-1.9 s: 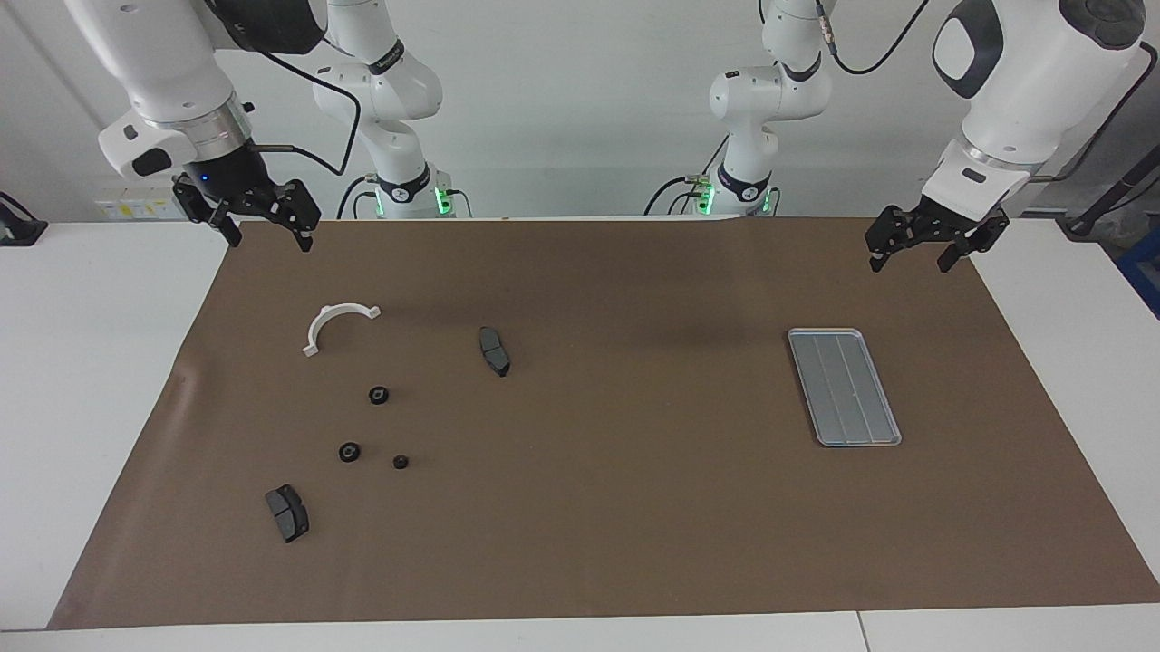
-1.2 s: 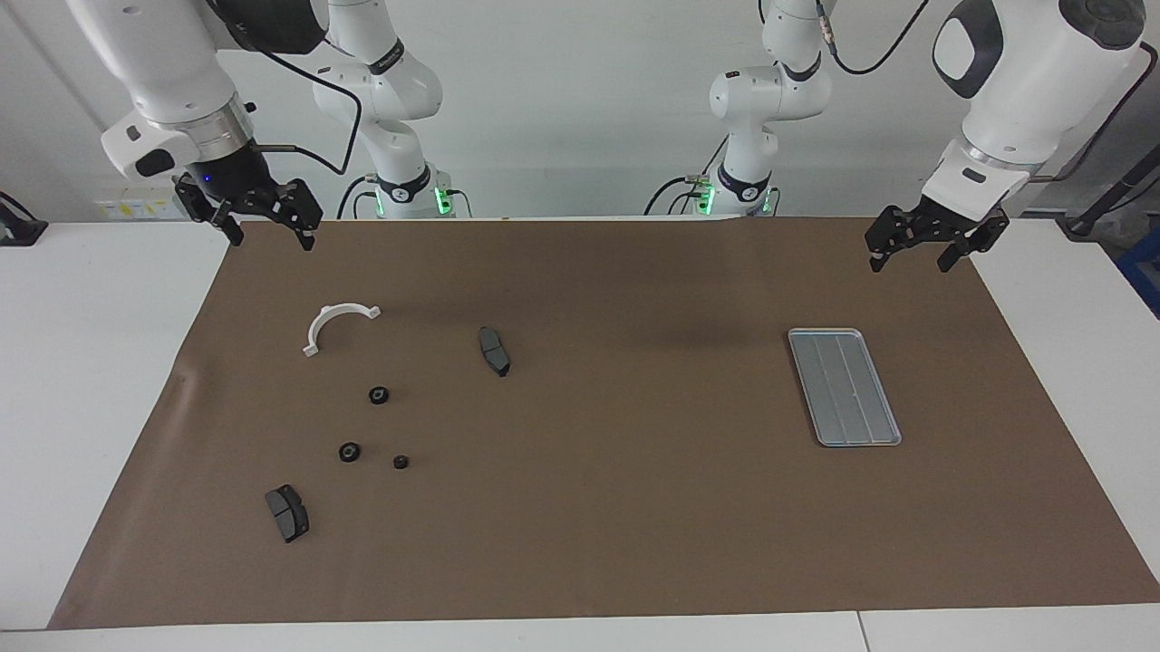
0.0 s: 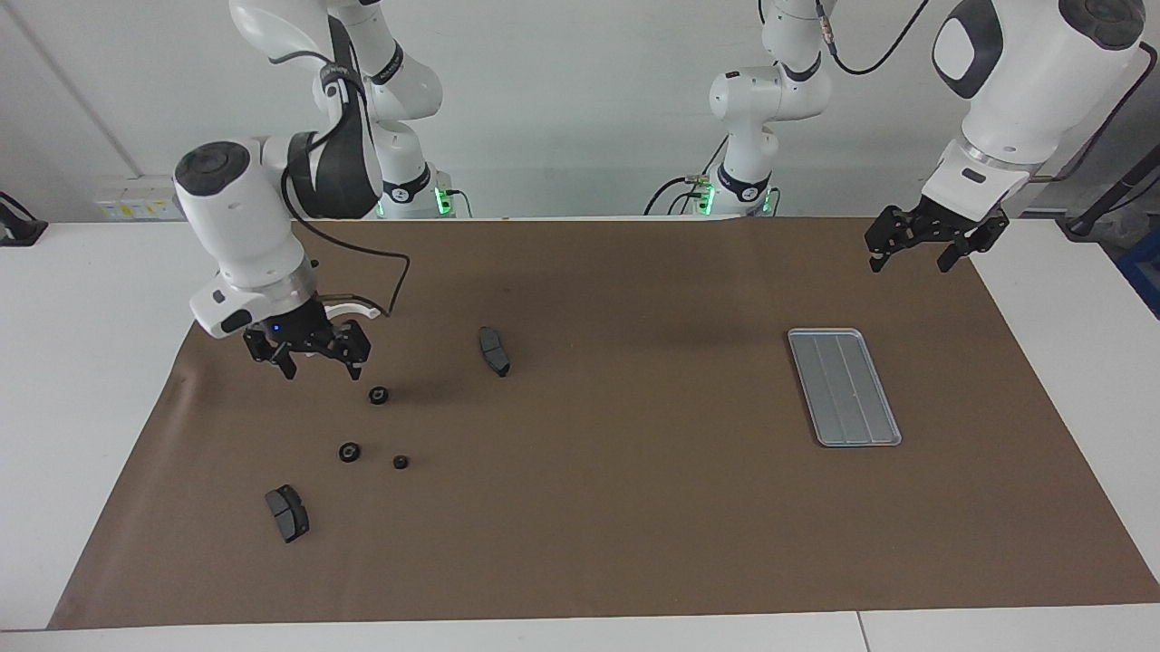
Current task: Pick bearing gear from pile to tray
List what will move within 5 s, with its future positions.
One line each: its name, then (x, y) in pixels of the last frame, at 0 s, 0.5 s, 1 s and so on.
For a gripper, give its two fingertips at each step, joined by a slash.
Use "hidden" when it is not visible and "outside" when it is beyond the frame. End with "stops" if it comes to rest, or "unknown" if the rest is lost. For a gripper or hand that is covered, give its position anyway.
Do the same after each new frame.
small black bearing gear: (401, 462) (401, 462) (401, 462) (401, 462) (401, 462) (401, 462) (401, 462) (399, 461) (443, 427) (550, 390) (631, 366)
robot's left gripper: (881, 264)/(945, 263) (881, 264)/(945, 263) (881, 264)/(945, 263) (881, 264)/(945, 263) (881, 264)/(944, 263) (877, 264)/(941, 263) (876, 262)/(940, 261) (860, 267)/(923, 265) (841, 271)/(903, 269) (837, 279)/(897, 278) (833, 280)/(892, 279)
robot's right gripper: (294, 376)/(354, 377) (354, 437)/(410, 434) (370, 459)/(425, 453) (378, 465)/(421, 460) (380, 467)/(414, 463) (383, 467)/(412, 463) (387, 467)/(411, 464) (392, 466)/(406, 464) (422, 429)/(436, 429) (549, 391)/(563, 392) (628, 369)/(640, 369)

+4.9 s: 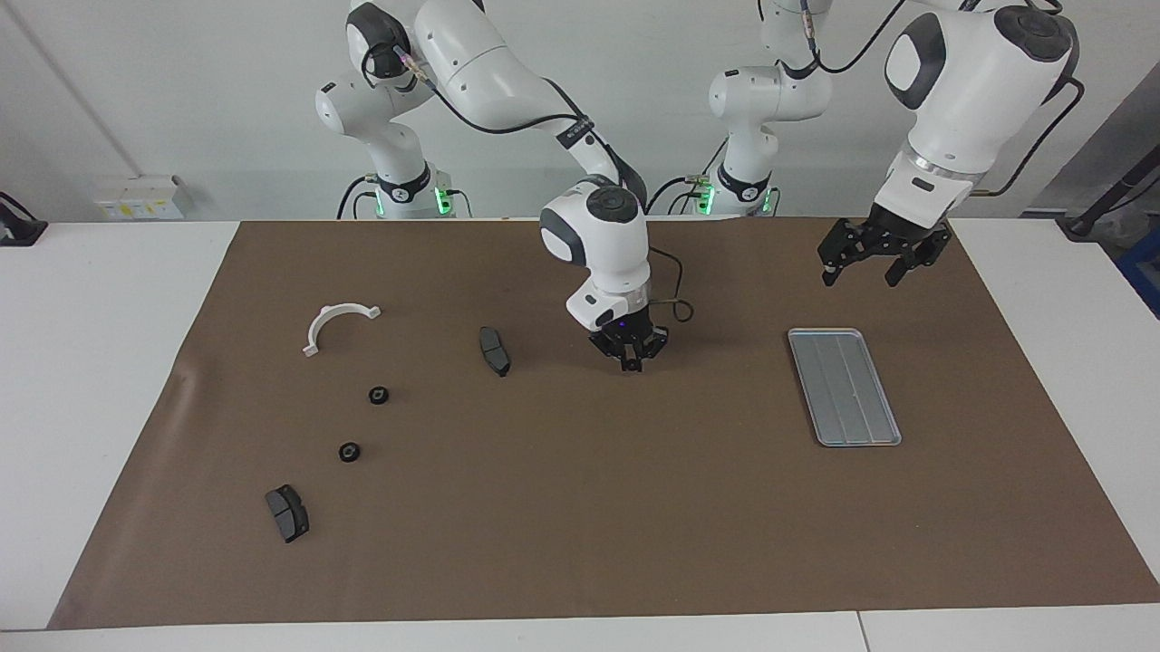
robot's left gripper: (833, 280)/(892, 279) (827, 286)/(883, 282) (797, 297)/(851, 290) (732, 321)/(786, 315) (665, 345)/(718, 337) (629, 383)/(679, 372) (616, 379)/(661, 369) (611, 369)/(656, 359) (608, 371)/(652, 362) (608, 372)/(646, 365) (616, 372)/(638, 369)
robot's right gripper: (626, 370)/(639, 370) (625, 369)/(639, 370) (585, 371)/(634, 375) (438, 392)/(495, 396) (329, 433)/(387, 431) (316, 455)/(372, 450) (313, 452)/(367, 447) (320, 450)/(370, 445) (324, 453)/(367, 449) (326, 454)/(367, 451) (334, 455)/(359, 453)

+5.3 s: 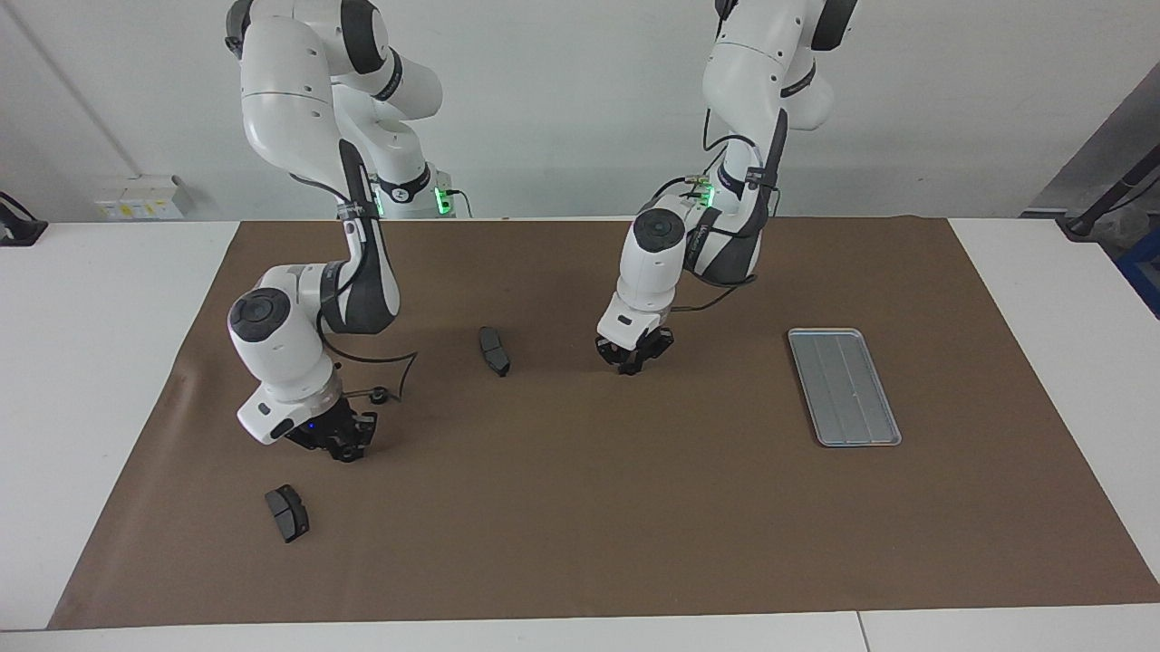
small black bearing gear: (631, 368) (631, 368) (653, 377) (734, 389) (819, 391) (846, 388) (836, 392) stops
black bearing gear: (350, 451) (343, 444) (383, 421) (493, 412) (586, 407) (606, 408) stops
robot's left gripper: (620, 372)/(636, 370) (623, 372)/(635, 370) (635, 378)/(647, 376) (734, 390)/(747, 389) (827, 392)/(840, 393) (844, 389)/(857, 390) (833, 389)/(845, 390) (820, 390)/(844, 392) (754, 386)/(774, 386) (655, 385)/(677, 381) (616, 405)/(645, 400)
robot's right gripper: (337, 455)/(357, 454) (332, 447)/(353, 445) (372, 418)/(394, 418) (485, 416)/(505, 416) (585, 409)/(603, 411) (598, 409)/(618, 410) (585, 402)/(633, 405) (482, 410)/(537, 417) (359, 412)/(417, 410) (343, 401)/(395, 388) (348, 396)/(398, 382)

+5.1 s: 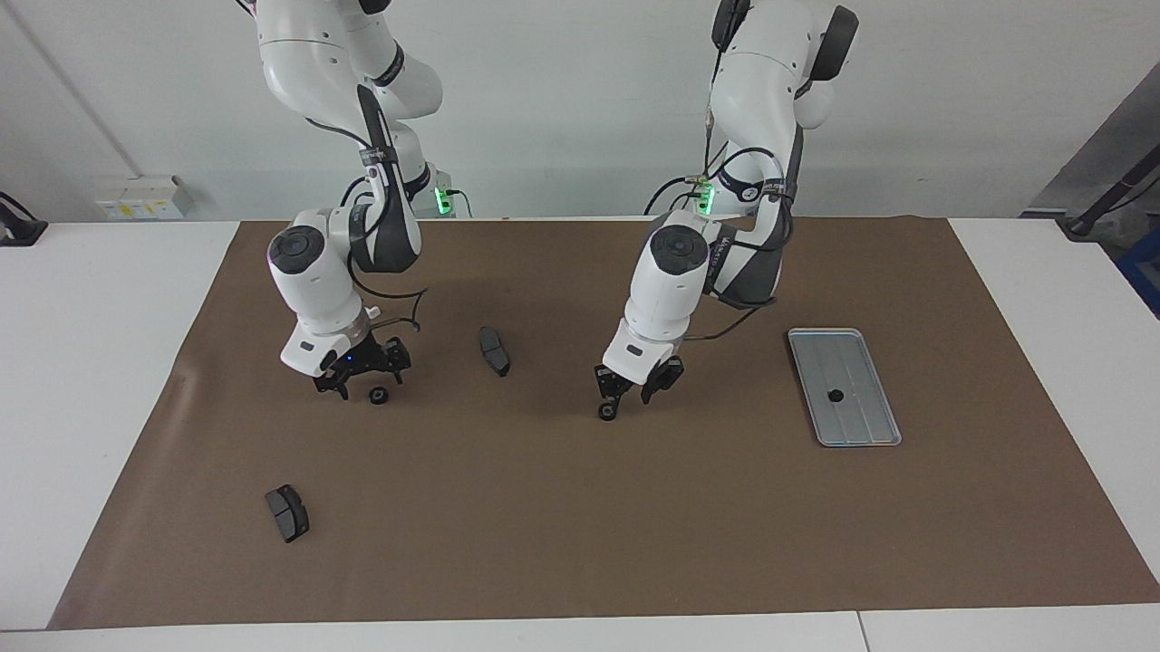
black bearing gear: (607, 411) (607, 411) (607, 411) (607, 411) (607, 411) (607, 411) (607, 411) (643, 417) (748, 421) (844, 401) (854, 379)
black bearing gear: (379, 395) (379, 395) (379, 395) (379, 395) (379, 395) (377, 397) (374, 395) (410, 392) (497, 389) (582, 396) (599, 408)
robot's left gripper: (615, 406)/(644, 402) (611, 416)/(640, 412) (603, 430)/(629, 426) (599, 424)/(626, 420) (598, 422)/(624, 418) (594, 416)/(619, 413) (597, 412)/(615, 410) (622, 421)/(640, 417) (740, 420)/(760, 420) (846, 397)/(866, 401) (849, 378)/(867, 383)
robot's right gripper: (346, 396)/(396, 382) (352, 397)/(396, 385) (359, 396)/(394, 386) (361, 396)/(392, 388) (368, 396)/(385, 391) (368, 396)/(386, 392) (362, 394)/(381, 390) (394, 389)/(413, 387) (489, 385)/(508, 385) (580, 392)/(597, 393) (593, 408)/(611, 408)

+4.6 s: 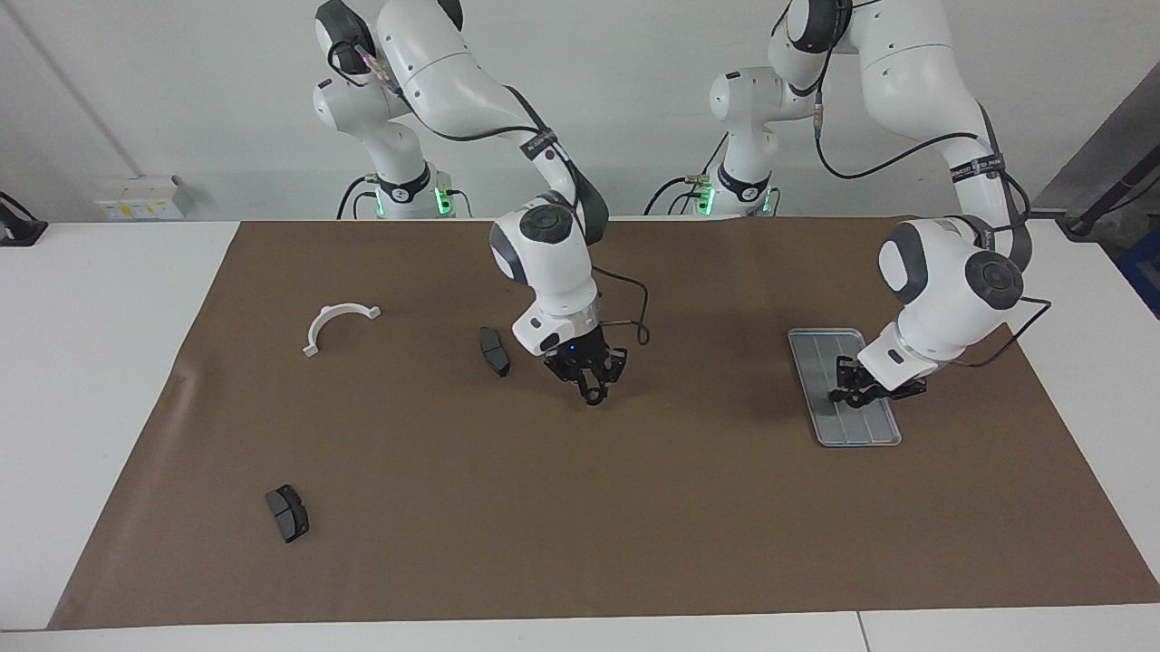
black bearing gear: (855, 398) (854, 377) (849, 373) stops
robot's left gripper: (849, 395)/(868, 400) (849, 375)/(867, 380) (843, 364)/(861, 368) (841, 359)/(876, 368) (784, 363)/(815, 365) (707, 361)/(738, 359) (632, 392)/(662, 386) (609, 412)/(639, 405) (593, 418)/(622, 412) stops
robot's right gripper: (586, 395)/(603, 395) (592, 408)/(612, 408) (556, 414)/(606, 415) (430, 402)/(488, 407) (334, 364)/(395, 373) (277, 294)/(342, 301) (216, 233)/(283, 239) (224, 227)/(290, 233) stops

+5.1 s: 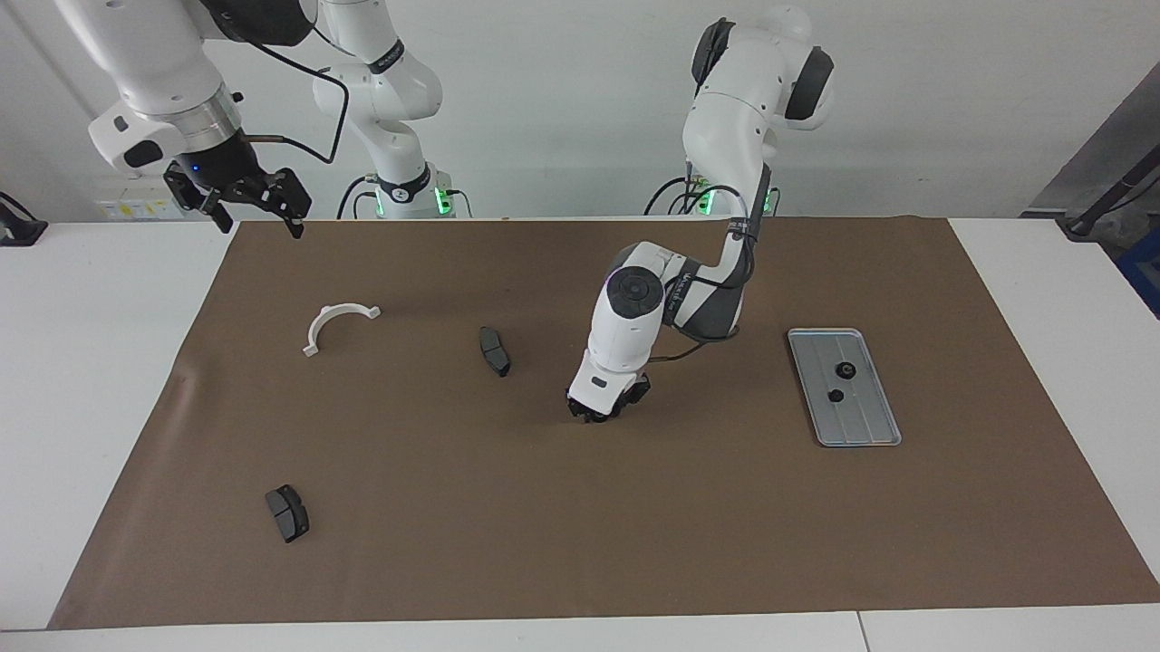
black bearing gear: (598, 413) (598, 413) (598, 413) (613, 416) (676, 410) (776, 392) (827, 381) (820, 370) stops
robot's left gripper: (587, 420)/(614, 413) (589, 419)/(613, 414) (592, 419)/(610, 415) (597, 421)/(615, 417) (658, 416)/(677, 413) (782, 386)/(802, 387) (824, 382)/(843, 385) (815, 368)/(833, 372) (811, 360)/(846, 367) (829, 333)/(883, 345) (867, 266)/(929, 280)

